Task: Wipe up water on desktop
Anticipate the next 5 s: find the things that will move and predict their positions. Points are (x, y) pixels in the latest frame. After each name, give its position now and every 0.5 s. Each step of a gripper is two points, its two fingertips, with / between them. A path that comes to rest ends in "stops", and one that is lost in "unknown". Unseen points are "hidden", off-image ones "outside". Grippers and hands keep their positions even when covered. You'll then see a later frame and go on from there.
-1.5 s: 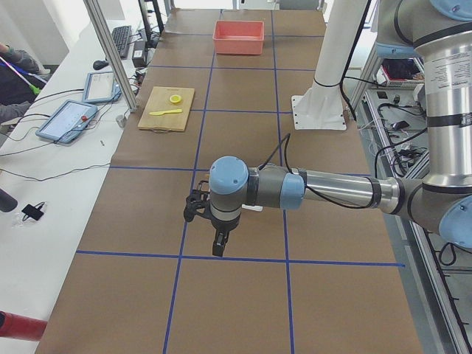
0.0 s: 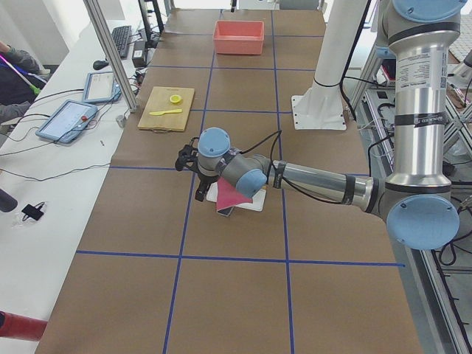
pink cloth: (231, 195) (231, 195) (229, 192) (227, 187) (224, 179) (220, 145) (215, 111) (219, 96) (225, 83) (227, 79) (227, 78)
robot's left gripper: (203, 196)/(213, 176) (220, 186)/(227, 169) (224, 183)/(227, 176) (225, 179)/(225, 179) (218, 160)/(218, 159) (204, 122)/(204, 122) (210, 95)/(210, 94) (221, 79)/(221, 78) (221, 67)/(221, 66) stops
robot's right gripper: (232, 14)/(232, 8) (232, 16)/(232, 10) (232, 16)/(232, 10) (232, 16)/(232, 10) (229, 16)/(228, 11) (223, 27)/(218, 22) (224, 45)/(214, 40) (227, 59)/(217, 51) (235, 67)/(224, 59) (240, 72)/(229, 63) (234, 70)/(230, 66)

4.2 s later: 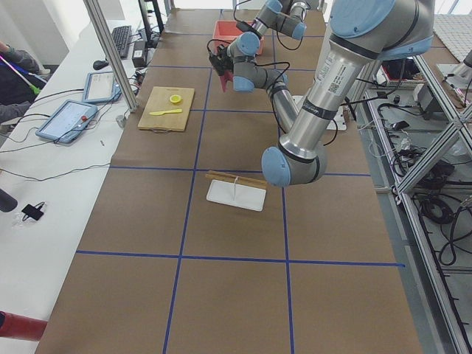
pink cloth: (226, 79) (227, 78) (227, 78) hidden hidden hidden hidden hidden (229, 69) (232, 75) (235, 81)
robot's left gripper: (221, 65)/(221, 64) (221, 63)/(221, 62) (222, 64)/(222, 63) (223, 67)/(221, 64) (222, 82)/(217, 67) (213, 106)/(212, 88) (204, 128)/(210, 114) (184, 189)/(196, 171) (185, 241)/(201, 218) (191, 252)/(206, 227) (200, 257)/(212, 231)
robot's right gripper: (237, 69)/(226, 61) (238, 72)/(230, 65) (233, 69)/(230, 66) (230, 64)/(230, 64) (230, 62)/(229, 61) (226, 60)/(225, 60) (222, 54)/(222, 54) (227, 53)/(227, 53) (231, 55)/(231, 55) (230, 77)/(230, 77) (238, 90)/(238, 90)

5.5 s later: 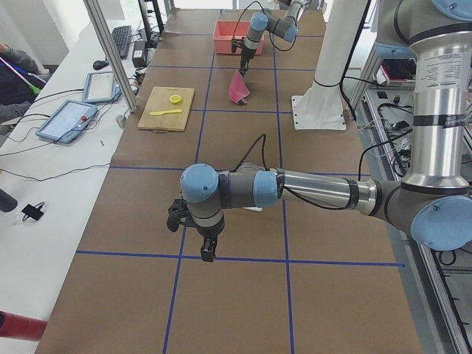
pink cloth: (238, 88) (237, 80) (238, 81) (245, 100) (248, 97) (247, 80) (243, 55) (238, 32) (239, 34) (240, 36) (240, 38)
robot's right gripper: (240, 76)/(240, 75) (241, 59)/(241, 59) (240, 77)/(240, 76) (245, 93)/(245, 92) (248, 89)/(248, 88) (248, 69)/(248, 69) (242, 44)/(242, 44) (240, 15)/(240, 14) (245, 2)/(245, 2) (247, 3)/(247, 2) (247, 7)/(245, 2)

